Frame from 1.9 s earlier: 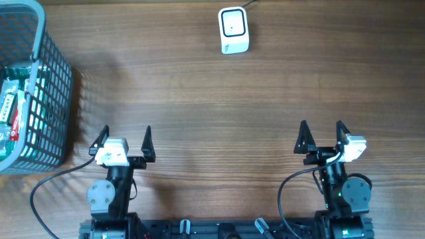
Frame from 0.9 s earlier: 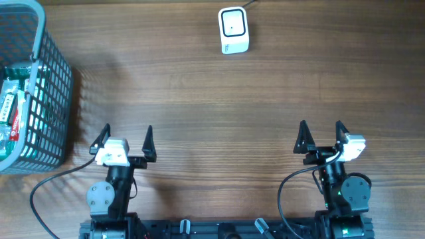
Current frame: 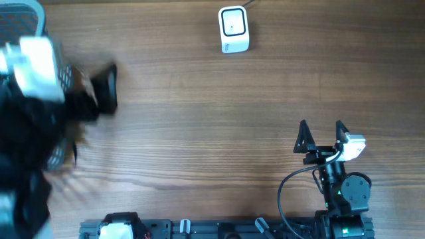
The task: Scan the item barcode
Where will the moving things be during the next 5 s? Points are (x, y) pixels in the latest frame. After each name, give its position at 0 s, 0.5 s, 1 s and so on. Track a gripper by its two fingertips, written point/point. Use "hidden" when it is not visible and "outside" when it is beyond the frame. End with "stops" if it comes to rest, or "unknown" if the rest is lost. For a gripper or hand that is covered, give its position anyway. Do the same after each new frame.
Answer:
light teal wipes packet: hidden (27, 112) (27, 112) (27, 112) (27, 112) (27, 112) (27, 112) (27, 112) (23, 106) (13, 93) (20, 80)
left gripper: (13, 60)/(114, 63) (0, 33)/(27, 25) (0, 78)/(17, 73) (0, 90)/(19, 86) (1, 90)/(23, 92) (7, 94)/(28, 96) (7, 93)/(27, 94) (7, 92)/(26, 92) (8, 89)/(25, 90) (5, 84)/(23, 85) (19, 77)/(36, 80)

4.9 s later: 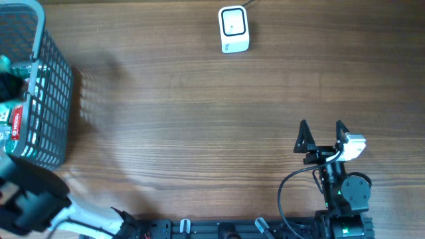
light teal wipes packet: (5, 82) (80, 71) (158, 71) (233, 107) (238, 109) (243, 110) stops
left gripper: (3, 80)/(21, 81) (82, 66)/(94, 77) (162, 63)/(169, 80) (231, 96)/(241, 107) (223, 78)/(236, 91) (215, 60)/(232, 75) outside (0, 96)/(4, 100) (0, 100)/(12, 103) (0, 92)/(10, 92) (0, 97)/(19, 97)

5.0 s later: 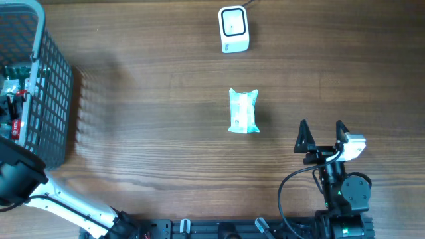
green 3M gloves package: (17, 112) (17, 112) (17, 111) (17, 110) (17, 110) (17, 110) (17, 110) (17, 110) (17, 110) (3, 88) (64, 59)
red Nescafe stick sachet: (17, 116) (17, 116) (19, 114) (21, 114) (21, 114) (23, 114) (24, 114) (21, 113) (21, 112) hidden (61, 65)
left gripper: (0, 97)/(19, 97) (3, 97)/(22, 97) (3, 97)/(22, 97) (2, 94)/(20, 94) (2, 83)/(17, 80) (7, 87)/(23, 86) (9, 92)/(25, 92) (10, 94)/(25, 94) (11, 93)/(24, 93) outside (68, 41)/(78, 65)

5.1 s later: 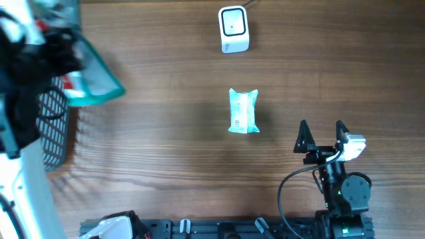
green 3M gloves package: (80, 53) (194, 102) (201, 112) stops
red Nescafe stick sachet: (61, 65) (189, 108) (196, 116) stops
small red tissue pack: hidden (195, 110) (208, 116) stops
left gripper: (68, 41)/(78, 65) (187, 104)/(199, 105) (201, 114)/(216, 114) (196, 97)/(209, 98) (121, 56)/(133, 79) stops
right gripper: (304, 119)/(339, 120) (304, 119)/(339, 120) (304, 119)/(339, 120) (304, 119)/(339, 120) (304, 119)/(339, 120) (304, 119)/(339, 120) (304, 119)/(339, 120) (304, 119)/(338, 120) (301, 101)/(336, 102) (252, 110)/(259, 107) (244, 111)/(246, 105)

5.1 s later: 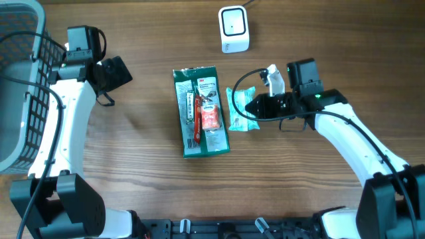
light teal wipes packet: (242, 109) (205, 105) (215, 109) (228, 110) (242, 110) (252, 111) (243, 113) (234, 114) (228, 116) (225, 114) (224, 113)
green 3M gloves package: (201, 112) (201, 112) (201, 112) (201, 112) (201, 112) (201, 112) (201, 112) (200, 112) (195, 112) (191, 112) (191, 112)
red Nescafe stick sachet: (197, 119) (197, 119) (197, 119) (197, 119) (197, 119) (197, 119) (196, 119) (195, 119) (190, 119) (186, 119) (186, 119)
slim white and green pack: (190, 108) (190, 108) (190, 108) (190, 108) (190, 108) (190, 107) (189, 107) (188, 107) (184, 106) (180, 106) (179, 106)
small red tissue pack: (210, 117) (210, 117) hidden hidden hidden (222, 118) (216, 118) (210, 118) (203, 118) (200, 118) (199, 118)
small jar with green lid: hidden (240, 119) hidden hidden hidden (272, 121) stops
right gripper: (245, 110)/(247, 105) (209, 104)/(211, 100) (213, 121)/(213, 106) (227, 122)/(226, 104) (242, 118)/(241, 101) (253, 116)/(252, 98) (245, 118)/(243, 100) (237, 120)/(234, 102) (232, 120)/(230, 103) (226, 117)/(227, 101) (224, 116)/(225, 100)

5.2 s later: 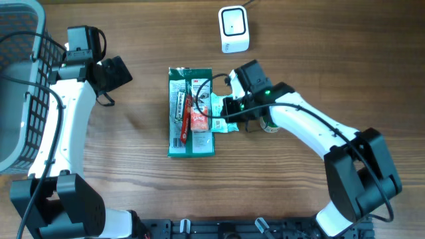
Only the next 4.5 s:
right gripper: (224, 117)/(224, 100) (223, 124)/(225, 108) (242, 117)/(259, 112) (259, 111)/(288, 116) (260, 116)/(286, 121) (261, 120)/(285, 123) (259, 121)/(285, 123) (258, 122)/(284, 123) (260, 124)/(286, 126) (261, 125)/(288, 127)

